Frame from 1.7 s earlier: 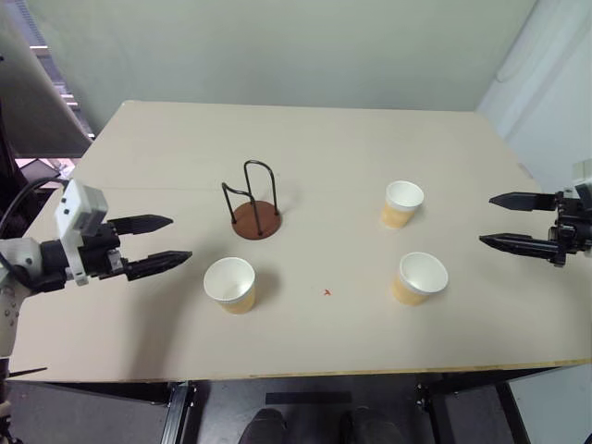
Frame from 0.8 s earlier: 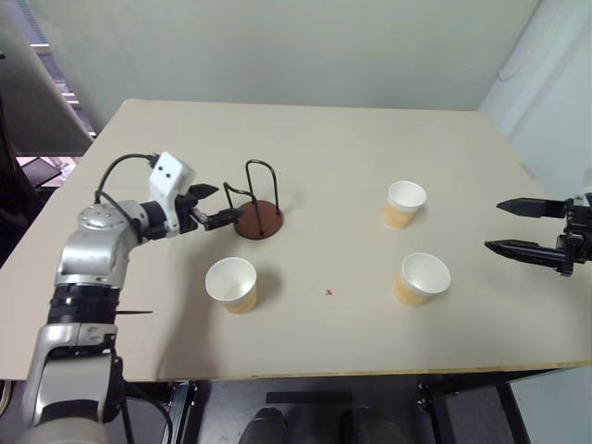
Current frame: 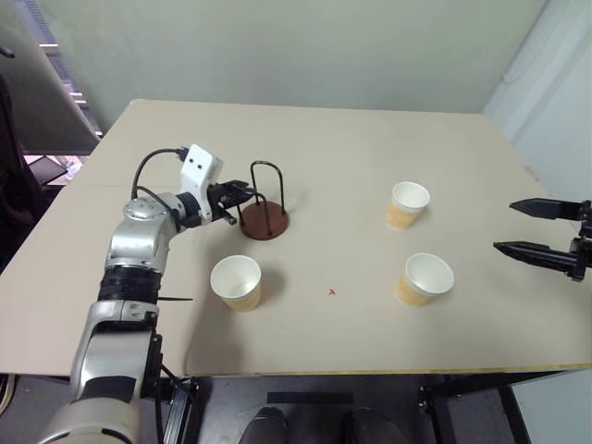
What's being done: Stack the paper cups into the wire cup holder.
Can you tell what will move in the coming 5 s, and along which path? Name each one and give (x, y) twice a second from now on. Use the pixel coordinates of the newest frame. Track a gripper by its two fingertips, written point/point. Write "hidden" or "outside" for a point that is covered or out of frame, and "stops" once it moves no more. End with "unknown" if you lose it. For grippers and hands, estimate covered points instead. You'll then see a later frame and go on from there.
wire cup holder with wooden base: (261, 203) (289, 238) (317, 272) (335, 293) stops
tan paper cup: (422, 278) (422, 278) (422, 278) (422, 278) (422, 278) (422, 278) (422, 278) (421, 279) (420, 279) (403, 270) (375, 265)
left gripper: (250, 185)/(255, 192) (283, 214)/(286, 221) (316, 243)/(316, 250) (336, 260)/(334, 272) (337, 257)/(333, 284) (332, 252)/(326, 282) (294, 247)/(289, 279) (261, 241)/(259, 276) (245, 232)/(247, 270) (241, 233)/(243, 272) (240, 238)/(242, 277)
right gripper: (509, 205)/(493, 244) (491, 219)/(481, 262) (472, 232)/(468, 280) (460, 240)/(459, 292) (457, 242)/(455, 294) (446, 254)/(445, 303) (431, 263)/(431, 310) (422, 272)/(422, 306) (419, 283)/(416, 298) (406, 275)/(402, 287) (382, 270)/(379, 283)

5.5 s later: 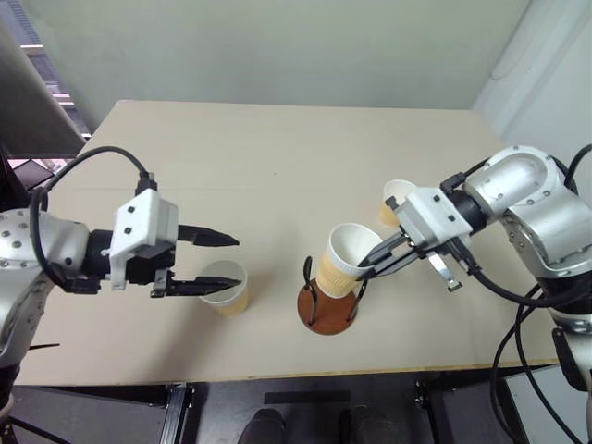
tan paper cup: (347, 260) (337, 275) (327, 290) stops
tan paper cup: (400, 203) (400, 203) (400, 203) (405, 204) (380, 191) (358, 210) (349, 255) (341, 259) (336, 271) (328, 286) (328, 286)
tan paper cup: (225, 288) (225, 288) (225, 288) (225, 288) (225, 288) (220, 288) (214, 290) stops
left gripper: (240, 243)/(241, 282) (240, 244)/(242, 282) (241, 245)/(244, 284) (235, 248)/(241, 287) (234, 249)/(239, 288) (235, 249)/(238, 288) (237, 251)/(241, 290) (240, 254)/(243, 293) (240, 253)/(243, 292) (231, 248)/(233, 285) (223, 251)/(219, 283)
right gripper: (358, 265)/(356, 280) (376, 226)/(377, 250) (393, 189)/(396, 221) (400, 206)/(398, 222) (393, 190)/(382, 212) (382, 205)/(368, 234) (368, 252)/(362, 279) (356, 256)/(354, 282) (342, 251)/(360, 285) (374, 222)/(406, 276) (452, 196)/(468, 262)

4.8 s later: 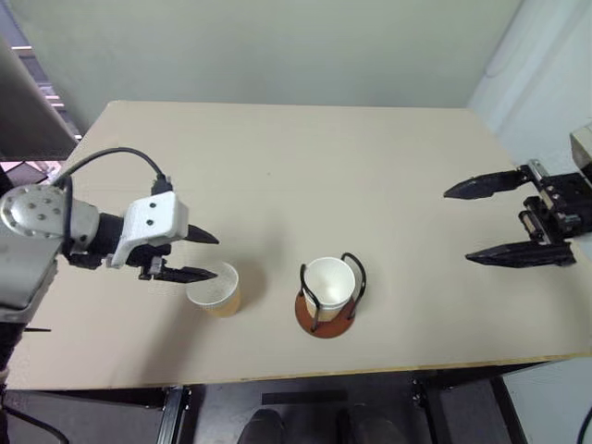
tan paper cup: (327, 292) (327, 292) (327, 292) (338, 292) stops
tan paper cup: (328, 286) (328, 286) (328, 286) (339, 287) (339, 287) (339, 287) (340, 287) (340, 287) (343, 286) (341, 286) (337, 286)
tan paper cup: (214, 290) (210, 288) (209, 290) (275, 191) (336, 248) (331, 262) (334, 263) (335, 264) (343, 276) (343, 279) (338, 279)
left gripper: (219, 242)/(217, 276) (228, 264)/(221, 293) (225, 271)/(227, 282) (279, 161)/(286, 179) (363, 235)/(352, 234) (357, 253)/(348, 251) (367, 241)/(335, 266) (382, 224)/(340, 262) (401, 198)/(365, 247) (336, 198)/(314, 249) (223, 220)/(219, 268)
right gripper: (443, 195)/(464, 257) (464, 197)/(475, 268) (467, 195)/(471, 264) (468, 186)/(470, 253) (471, 194)/(470, 261) (479, 198)/(475, 265) (479, 197)/(473, 265) (472, 200)/(467, 266) (466, 197)/(461, 263) (476, 198)/(471, 258) (495, 202)/(491, 253)

